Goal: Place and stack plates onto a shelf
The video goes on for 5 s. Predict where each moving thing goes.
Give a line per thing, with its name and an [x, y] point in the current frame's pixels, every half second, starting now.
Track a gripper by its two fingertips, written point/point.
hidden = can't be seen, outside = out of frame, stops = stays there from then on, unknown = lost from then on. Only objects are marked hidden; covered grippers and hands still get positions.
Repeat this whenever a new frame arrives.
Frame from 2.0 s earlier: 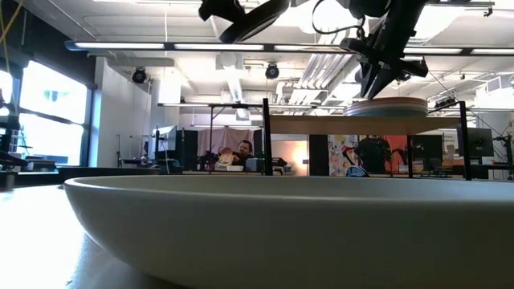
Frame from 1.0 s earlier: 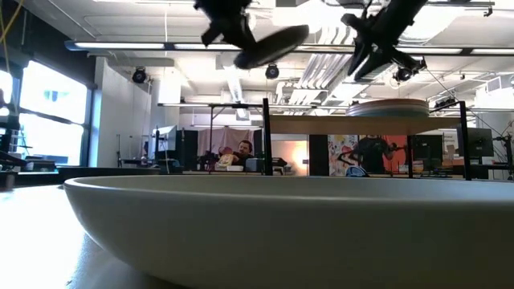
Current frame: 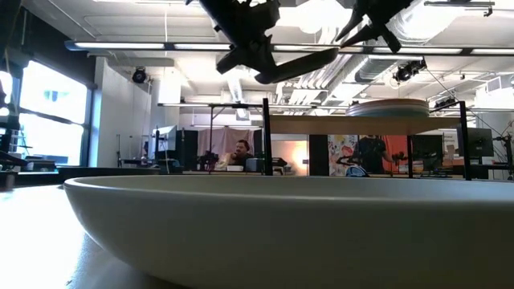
black plate: [297, 66] [296, 66] [296, 67] [297, 65] [308, 73] [308, 86] [308, 100] [309, 106] stops
robot's left gripper: [276, 77]/[276, 77] [271, 78]/[270, 78] [270, 78]/[270, 78] [270, 75]/[268, 79] [255, 64]/[252, 71] [229, 40]/[230, 47] [220, 33]/[222, 39] stops
robot's right gripper: [336, 42]/[339, 47] [330, 58]/[334, 62] [330, 66]/[331, 67] [332, 67]/[332, 68] [340, 74]/[340, 74] [344, 88]/[344, 88] [341, 101]/[341, 101] [342, 106]/[342, 106] [346, 108]/[346, 108] [343, 106]/[343, 106] [340, 106]/[340, 106]

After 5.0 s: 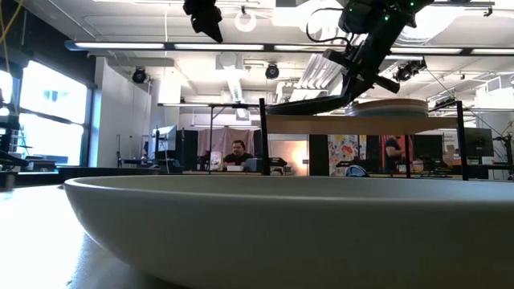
dark blue plate: [109, 175] [109, 175] [109, 175] [109, 175] [109, 175] [109, 175] [111, 173] [122, 163] [132, 153] [167, 116] [207, 71]
robot's left gripper: [219, 36]/[221, 42] [219, 36]/[221, 42] [207, 51]/[208, 55] [173, 85]/[177, 86] [141, 126]/[146, 129] [133, 156]/[138, 158] [120, 174]/[125, 177] [113, 179]/[115, 181] [123, 164]/[123, 164] [160, 115]/[160, 115] [186, 68]/[186, 68]
robot's right gripper: [340, 106]/[340, 106] [339, 105]/[344, 107] [326, 81]/[330, 85] [315, 59]/[319, 64] [315, 58]/[318, 63] [315, 58]/[318, 64] [315, 58]/[318, 64] [315, 58]/[318, 64] [312, 57]/[316, 62] [303, 44]/[307, 50] [300, 33]/[306, 42]

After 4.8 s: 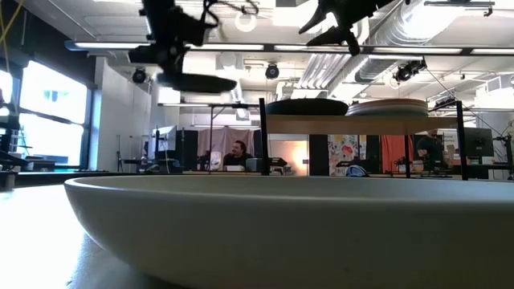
dark blue plate: [197, 83] [222, 56] [233, 50] [240, 45] [245, 46] [248, 46] [251, 46] [269, 40] [299, 69] [307, 84] [304, 99]
robot's left gripper: [179, 85]/[179, 85] [192, 58]/[191, 58] [196, 52]/[195, 52] [200, 47]/[199, 48] [206, 46]/[206, 46] [212, 46]/[210, 48] [214, 43]/[209, 50] [211, 37]/[208, 44] [205, 40]/[204, 47] [209, 51]/[209, 56] [209, 52]/[209, 56]
robot's right gripper: [300, 35]/[306, 45] [296, 34]/[302, 44] [282, 46]/[287, 55] [280, 45]/[285, 54] [282, 48]/[285, 53] [284, 51]/[284, 52] [287, 55]/[287, 55] [300, 55]/[300, 55] [332, 75]/[332, 75] [338, 91]/[338, 91] [336, 103]/[336, 103]

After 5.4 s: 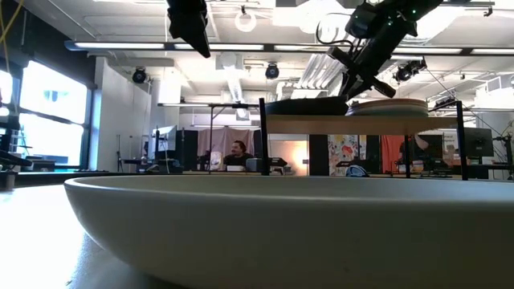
robot's left gripper: [209, 52]/[209, 56] [209, 52]/[209, 56] [208, 52]/[209, 57] [175, 74]/[175, 74] [147, 81]/[142, 80] [76, 117]/[63, 118] [23, 148]/outside outside outside outside outside
robot's right gripper: [337, 103]/[338, 104] [335, 101]/[340, 105] [336, 89]/[342, 94] [321, 72]/[326, 79] [316, 55]/[321, 64] [316, 47]/[322, 56] [317, 51]/[323, 60] [324, 58]/[330, 66] stops

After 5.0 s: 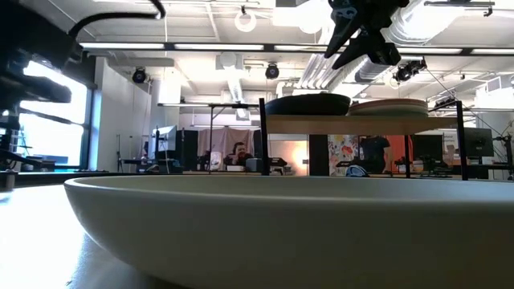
light green plate: hidden hidden hidden [4, 158] [120, 120] [184, 82] [212, 64] [233, 54] [255, 43] [257, 45] [269, 46]
robot's left gripper: outside outside outside [26, 145]/[26, 145] [129, 97]/[129, 97] [169, 63]/[169, 63] [186, 44]/[186, 44] [202, 29]/[202, 29] [217, 40]/[217, 40] [220, 43]/[220, 43] [228, 43]/[233, 39]
robot's right gripper: [327, 59]/[333, 67] [329, 61]/[335, 69] [329, 61]/[335, 69] [329, 61]/[335, 69] [315, 53]/[324, 66] [283, 6]/[289, 17] [286, 8]/[292, 15] [280, 22]/[287, 28] [285, 29]/[292, 33] [290, 35]/[291, 35] [297, 38]/[297, 38]

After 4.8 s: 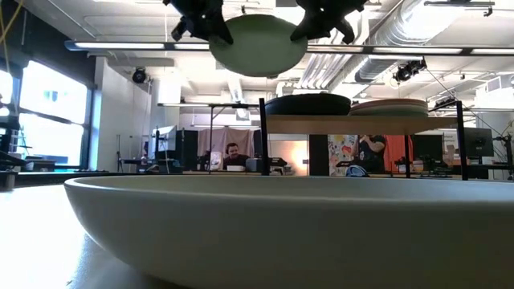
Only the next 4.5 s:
light green plate: [258, 46] [285, 47] [304, 59] [309, 80] [308, 93] [308, 96] stops
robot's left gripper: [228, 46]/[232, 44] [217, 22]/[222, 17] [210, 6]/[215, 0] [207, 12]/[212, 6] [207, 12]/[212, 6] [205, 15]/[210, 9] [205, 15]/[210, 9] [205, 15]/[210, 9] [214, 23]/[219, 15] [214, 52]/[218, 43]
robot's right gripper: [292, 39]/[292, 39] [318, 36]/[318, 36] [339, 71]/[339, 71] [342, 89]/[342, 89] [341, 99]/[341, 99] [336, 97]/[340, 99] [337, 95]/[343, 99] [341, 83]/[346, 87] [335, 47]/[338, 54] [358, 34]/[363, 43]

